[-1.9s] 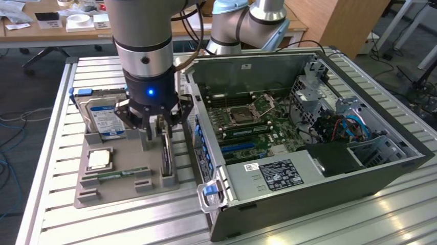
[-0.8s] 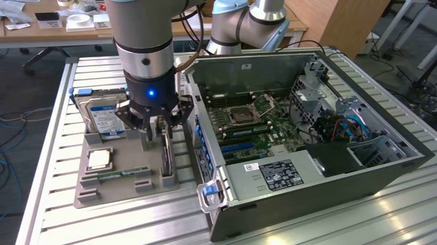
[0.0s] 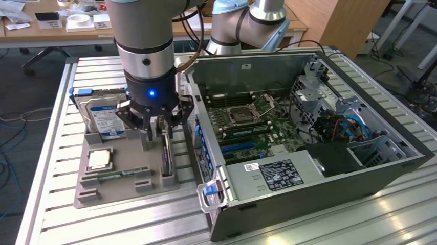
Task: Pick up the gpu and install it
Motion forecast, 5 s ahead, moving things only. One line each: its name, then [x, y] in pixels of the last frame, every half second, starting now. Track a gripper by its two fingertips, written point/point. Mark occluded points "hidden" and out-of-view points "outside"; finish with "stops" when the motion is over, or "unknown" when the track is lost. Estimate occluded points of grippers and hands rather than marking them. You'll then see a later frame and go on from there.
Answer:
gripper: [170, 136]/[152, 138] [171, 136]/[153, 138] [171, 138]/[153, 140] [172, 138]/[154, 140] [172, 138]/[154, 140] [172, 138]/[154, 140] [172, 139]/[154, 141] [173, 141]/[155, 143] [173, 143]/[155, 145] stops

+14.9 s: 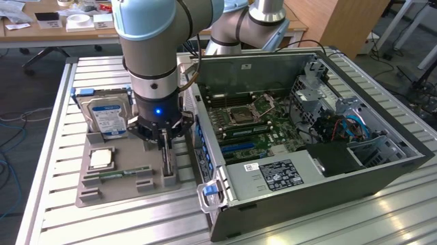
graphics card: [166, 148] [166, 148] [166, 147] [166, 147] [165, 144] [164, 139] [164, 134] [163, 129] [162, 122] [162, 115] [161, 110]
gripper: [169, 147]/[161, 148] [169, 147]/[161, 148] [169, 147]/[161, 148] [169, 145]/[161, 146] [168, 140]/[160, 141] [168, 134]/[160, 135] [167, 129]/[159, 130] [167, 125]/[158, 126] [166, 119]/[158, 120] [166, 111]/[157, 112] [165, 103]/[156, 104]

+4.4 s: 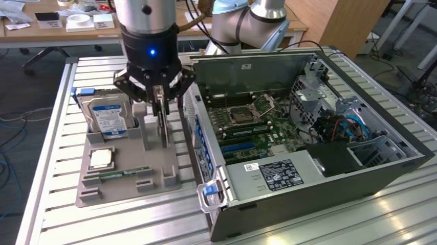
graphics card: [162, 116] [161, 111] [161, 105] [160, 100] [159, 94] [159, 91] [159, 91] [159, 90] [160, 90] [162, 89] [163, 88]
gripper: [166, 113]/[157, 114] [165, 105]/[156, 106] [164, 98]/[155, 99] [164, 92]/[154, 93] [164, 88]/[154, 89] stops

